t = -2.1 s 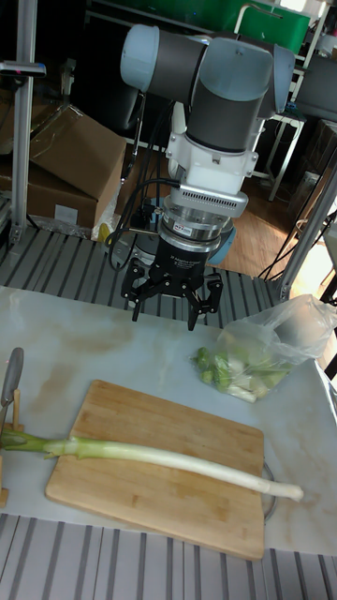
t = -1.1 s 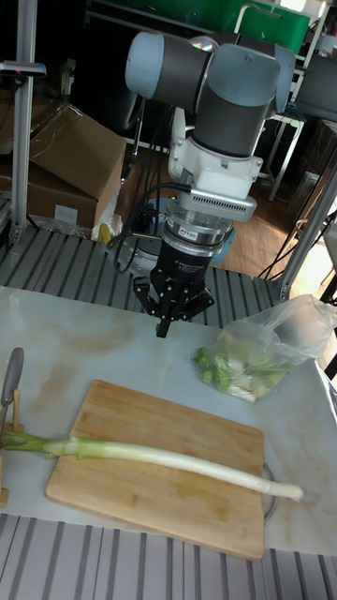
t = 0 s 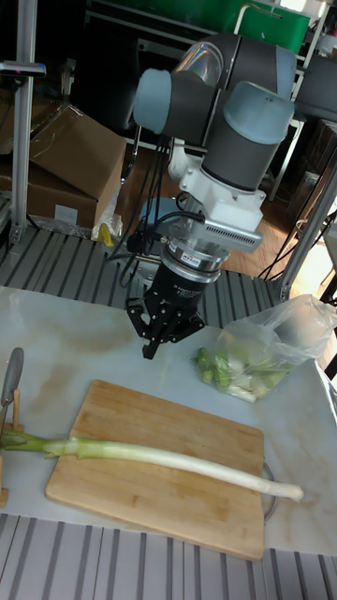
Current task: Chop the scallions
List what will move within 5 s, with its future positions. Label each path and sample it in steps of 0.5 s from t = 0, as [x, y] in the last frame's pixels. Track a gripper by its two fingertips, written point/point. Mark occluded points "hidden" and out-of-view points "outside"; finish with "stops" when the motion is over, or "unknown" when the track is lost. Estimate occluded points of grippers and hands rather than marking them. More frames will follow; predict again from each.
black two-finger gripper: [146, 357]/[151, 359] [149, 353]/[154, 355] [153, 349]/[158, 351] [157, 345]/[162, 347] [162, 344]/[167, 345] [154, 349]/[159, 350] [140, 362]/[145, 363] [126, 376]/[131, 378] [115, 381]/[121, 382] [103, 378]/[107, 380] [66, 388]/[84, 391]

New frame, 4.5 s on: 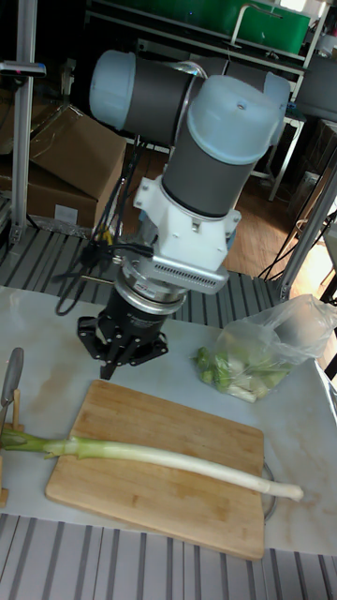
black two-finger gripper: [103, 378]/[107, 380] [66, 388]/[84, 391] [29, 398]/[60, 403] [13, 408]/[45, 413] [2, 417]/[31, 423] [0, 422]/[25, 429] [0, 426]/[21, 433] [0, 424]/[18, 431] [0, 420]/[15, 426] [0, 422]/[13, 428] [0, 427]/[9, 432]

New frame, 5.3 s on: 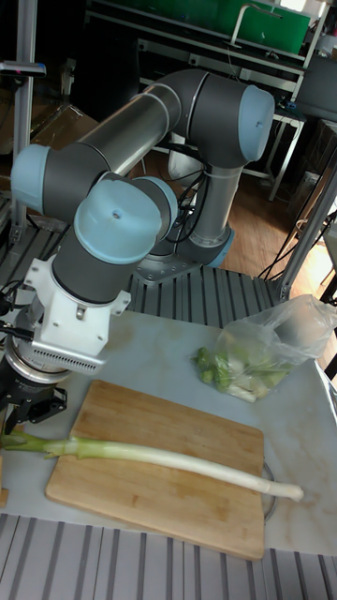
black two-finger gripper: [0, 430]/[7, 434] [0, 432]/[5, 435] [0, 434]/[4, 437] [0, 435]/[3, 439] [0, 437]/[3, 440] [0, 437]/[3, 440] [0, 438]/[3, 440] [0, 438]/[2, 441] [0, 439]/[1, 441] [0, 439]/[0, 441] [0, 436]/[0, 438]

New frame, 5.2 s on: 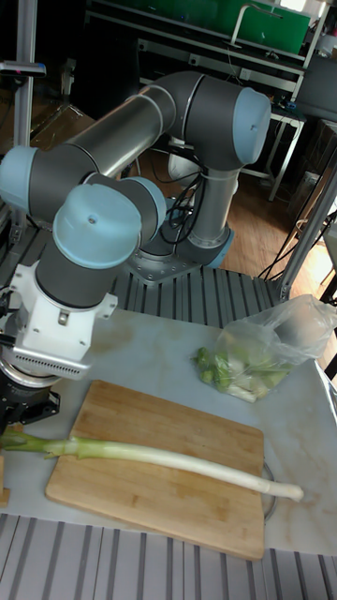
steel cleaver: hidden hidden hidden [1, 394] [41, 380] [81, 365] [121, 378] [161, 391] [173, 408] [185, 424] [191, 436]
black two-finger gripper: [0, 435]/[0, 437] [0, 428]/[0, 430] [0, 407]/[3, 409] [0, 386]/[5, 388] [39, 371]/[46, 372] [79, 355]/[86, 356] [120, 361]/[126, 362] [161, 366]/[167, 367] [172, 382]/[178, 384] [183, 398]/[190, 400] [189, 409]/[196, 411]

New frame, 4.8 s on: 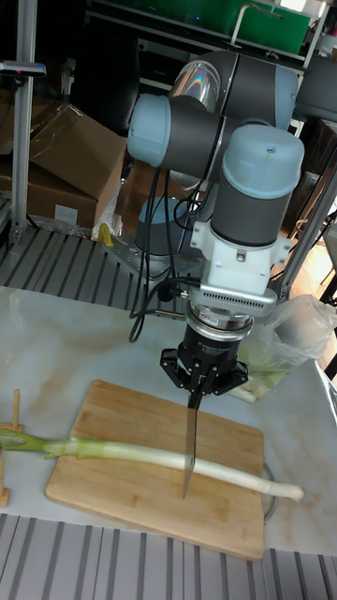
steel cleaver: [192, 434] [190, 439] [188, 444] [186, 448] [184, 453] [181, 458] [179, 461] [178, 464] [177, 468] [175, 470] [174, 472]
black two-finger gripper: [190, 408]/[196, 409] [188, 412]/[194, 413] [186, 417]/[192, 418] [185, 420]/[191, 421] [182, 424]/[188, 425] [179, 427]/[185, 428] [177, 429]/[183, 431] [175, 431]/[182, 432] [174, 434]/[181, 435] [173, 436]/[179, 438] [172, 438]/[179, 440]

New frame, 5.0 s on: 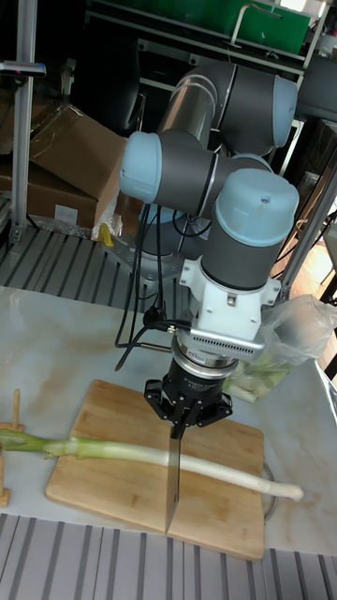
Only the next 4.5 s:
steel cleaver: [174, 472] [173, 473] [174, 473] [178, 472] [182, 471] [185, 461] [184, 444] [181, 431] [181, 419] [184, 408]
black two-finger gripper: [172, 438]/[179, 440] [172, 439]/[178, 440] [172, 439]/[178, 441] [175, 438]/[182, 439] [179, 437]/[185, 438] [181, 428]/[188, 429] [181, 413]/[187, 414] [177, 400]/[183, 402] [175, 388]/[182, 390] [178, 377]/[184, 379]

